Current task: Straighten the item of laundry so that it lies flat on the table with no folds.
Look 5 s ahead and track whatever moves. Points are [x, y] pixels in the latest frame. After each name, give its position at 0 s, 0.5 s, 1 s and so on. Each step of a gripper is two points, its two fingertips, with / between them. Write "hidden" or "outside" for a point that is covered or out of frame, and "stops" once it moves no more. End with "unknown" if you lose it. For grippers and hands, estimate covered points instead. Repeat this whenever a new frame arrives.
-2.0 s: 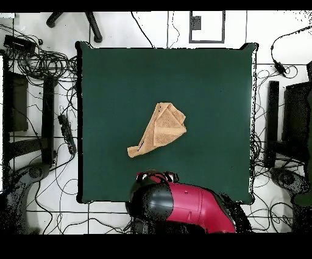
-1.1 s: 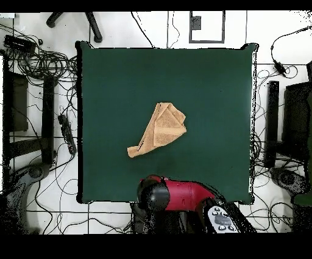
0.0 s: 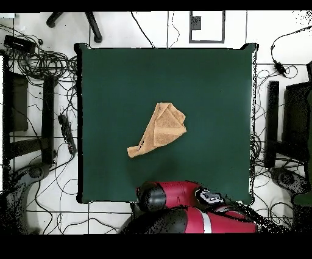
gripper: [145, 191]/[154, 189] [145, 189]/[154, 186] [143, 184]/[151, 181] [143, 181]/[152, 178] [141, 175]/[150, 172] [138, 166]/[147, 162] [135, 157]/[143, 153] [134, 154]/[142, 150] [133, 152]/[141, 148] [133, 150]/[141, 146] [130, 146]/[139, 141]

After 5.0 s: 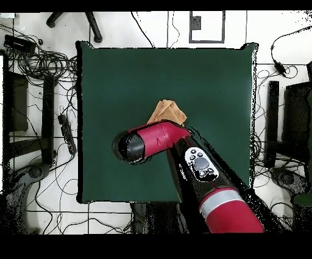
gripper: [131, 147]/[139, 142] [131, 142]/[140, 137] [135, 136]/[143, 130] [140, 133]/[148, 128] [147, 133]/[154, 127] [149, 133]/[156, 127] [149, 133]/[155, 126] [149, 136]/[156, 129] [153, 138]/[160, 131] stops

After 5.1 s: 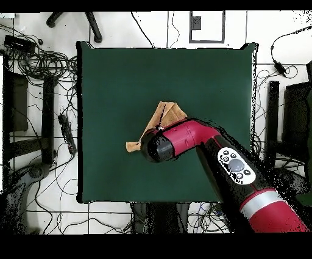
gripper: [151, 139]/[157, 132] [150, 141]/[157, 134] [151, 141]/[158, 134] [152, 140]/[159, 133] [153, 138]/[160, 131] [157, 129]/[164, 122] [160, 125]/[167, 118] [162, 119]/[168, 112] [162, 110]/[168, 102] [160, 104]/[165, 95] [159, 109]/[164, 101]

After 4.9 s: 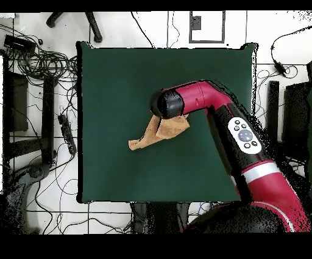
gripper: [158, 108]/[163, 100] [167, 114]/[172, 106] [180, 120]/[189, 118] [188, 123]/[198, 123] [193, 128]/[203, 129] [186, 140]/[196, 141] [180, 154]/[190, 155] [171, 159]/[181, 161] [162, 158]/[172, 161] [153, 157]/[162, 159] [147, 153]/[157, 154]

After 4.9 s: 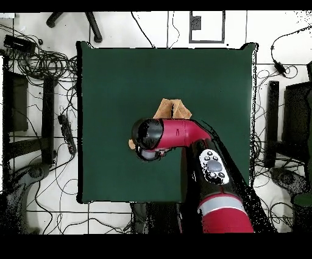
gripper: [148, 154]/[158, 155] [143, 144]/[153, 146] [140, 130]/[150, 131] [143, 121]/[153, 121] [147, 116]/[157, 116] [154, 117]/[163, 116] [161, 115]/[170, 114] [168, 109]/[178, 108] [174, 106]/[184, 105] [173, 112]/[183, 110] [168, 119]/[178, 117]

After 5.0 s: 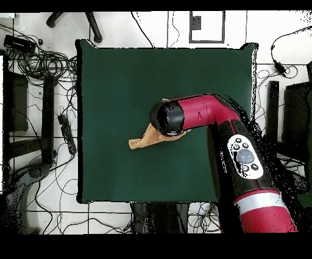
tan towel: [165, 124] [165, 124] [165, 124] [165, 124] [164, 125] [164, 125] [162, 125] [163, 128] [181, 138] [192, 143] [200, 139]
gripper: [168, 119]/[178, 117] [167, 121]/[176, 120] [164, 124]/[173, 123] [167, 124]/[167, 124] [167, 124]/[167, 124] [168, 125]/[168, 125] [168, 131]/[168, 131] [178, 136]/[178, 136] [210, 150]/[210, 150] [221, 157]/[221, 157] [229, 153]/[229, 153]

